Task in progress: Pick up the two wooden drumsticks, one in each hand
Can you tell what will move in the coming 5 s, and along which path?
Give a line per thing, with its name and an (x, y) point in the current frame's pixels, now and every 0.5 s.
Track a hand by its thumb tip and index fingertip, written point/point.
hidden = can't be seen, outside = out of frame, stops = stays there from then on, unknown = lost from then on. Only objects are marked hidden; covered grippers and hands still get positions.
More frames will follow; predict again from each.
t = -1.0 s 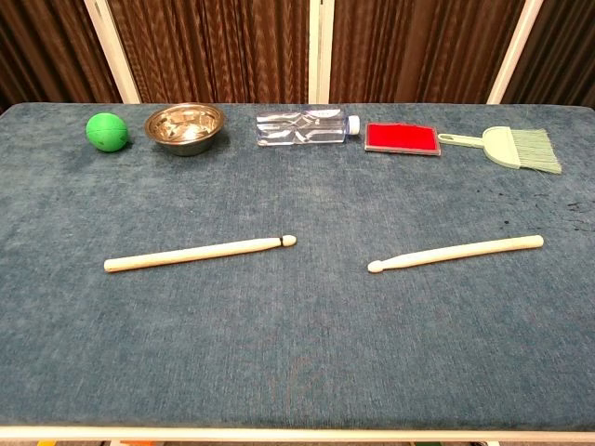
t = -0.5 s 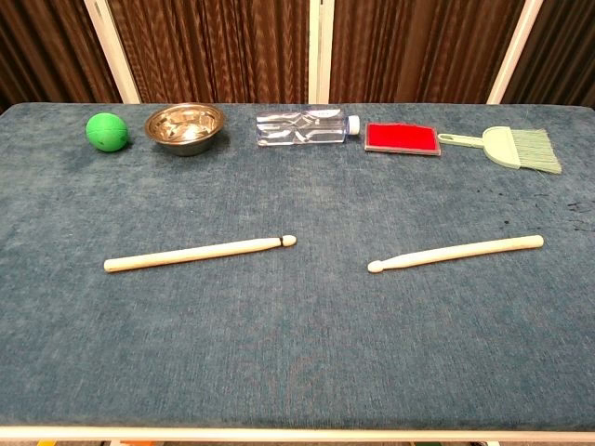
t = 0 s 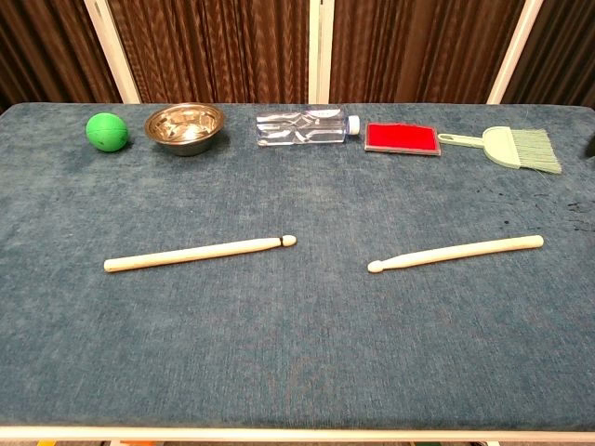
wooden drumstick with black neck ring: (199, 253) (199, 253) (199, 253) (199, 253) (199, 253) (199, 253) (199, 253) (200, 252) (200, 248) (202, 230) (215, 166)
plain wooden drumstick: (457, 252) (457, 252) (455, 250) (473, 215) (522, 127) (573, 69) (568, 92) (571, 101) (572, 108) (573, 115) (533, 111)
left robot hand: outside outside outside outside outside (102, 244)/(118, 226) (130, 261)/(142, 242) (135, 269)/(144, 250) (136, 272)/(144, 256) (143, 261)/(149, 243) (153, 210)/(159, 193)
right robot hand: (593, 189)/(588, 156) (517, 242)/(499, 221) (503, 249)/(491, 234) (521, 221)/(511, 207) (562, 162)/(550, 142) outside outside outside outside outside outside

